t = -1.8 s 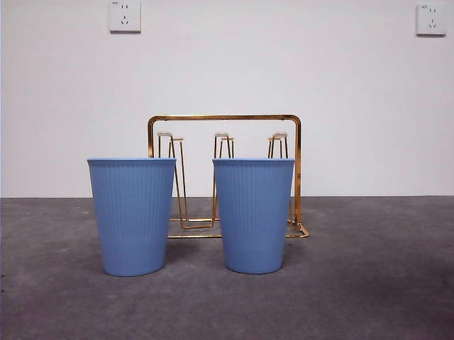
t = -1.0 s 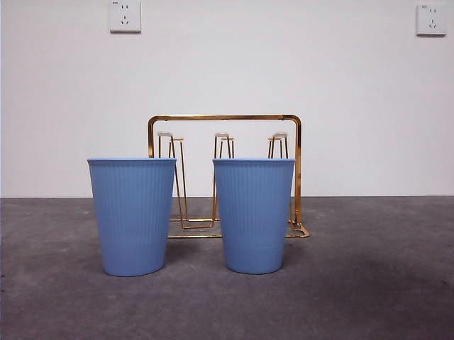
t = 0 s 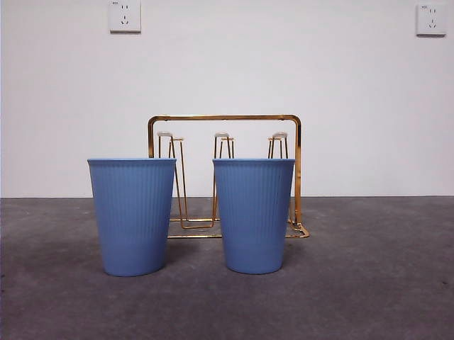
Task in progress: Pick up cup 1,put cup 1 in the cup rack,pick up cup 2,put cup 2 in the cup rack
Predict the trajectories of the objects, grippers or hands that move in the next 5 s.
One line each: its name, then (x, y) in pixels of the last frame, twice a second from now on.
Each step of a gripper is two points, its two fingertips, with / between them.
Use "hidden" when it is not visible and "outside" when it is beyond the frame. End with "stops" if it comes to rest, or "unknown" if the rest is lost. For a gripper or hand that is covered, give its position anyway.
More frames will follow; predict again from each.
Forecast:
blue ribbed plastic cup: (254, 214) (254, 214) (254, 214) (254, 214) (259, 210) (262, 208) hidden hidden hidden hidden hidden
right gripper: outside outside outside (288, 87)/(350, 122) (289, 153)/(317, 167) (290, 191)/(298, 192) outside outside outside outside outside

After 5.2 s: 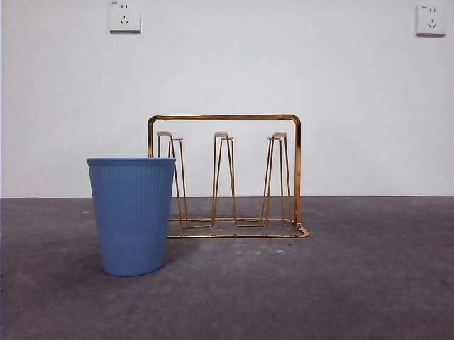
blue ribbed plastic cup: hidden hidden (287, 3) (286, 47) (288, 88) (289, 90) (286, 90) (281, 95) (279, 116) (283, 150) (284, 169)
left gripper: outside outside outside (261, 33)/(306, 19) (268, 77)/(310, 70) (269, 77)/(311, 70) (266, 76)/(308, 71) (262, 80)/(303, 77) (261, 100)/(301, 100) (265, 135)/(305, 137) (264, 153)/(305, 154)

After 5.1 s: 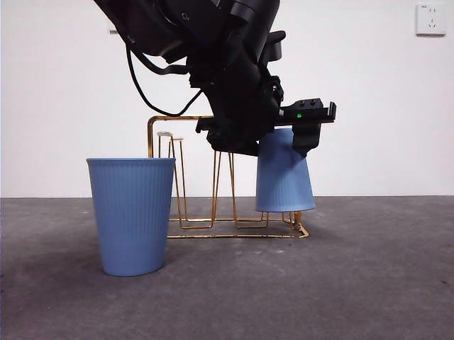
blue ribbed plastic cup: (132, 215) (132, 215) (132, 215) (132, 215) (132, 215) (133, 214) (138, 209) (136, 193) hidden hidden hidden
left gripper: (263, 156)/(304, 157) (260, 171)/(308, 169) (268, 194)/(325, 188) (302, 136)/(370, 103) outside outside outside outside outside outside outside
right gripper: outside outside outside outside outside (153, 129)/(212, 157) (163, 183)/(195, 196) (174, 174)/(180, 178) outside outside outside

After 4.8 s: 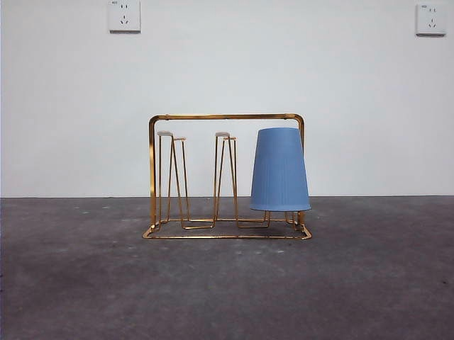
blue ribbed plastic cup: hidden hidden hidden hidden hidden (146, 6) (158, 33) (164, 70) (168, 99) (169, 126) (169, 149)
left gripper: outside outside outside outside outside outside (139, 18)/(191, 16) (148, 61)/(196, 61) (154, 89)/(200, 91) (157, 114)/(202, 118) (157, 137)/(202, 142)

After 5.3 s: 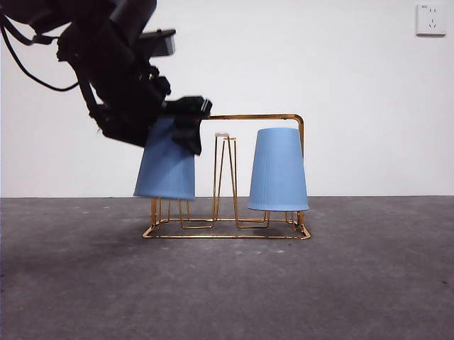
blue ribbed plastic cup: (167, 160) (166, 170) stops
left gripper: (155, 149)/(199, 155) (150, 164)/(197, 170) (137, 193)/(191, 196) (116, 189)/(176, 180) outside outside outside outside outside outside outside

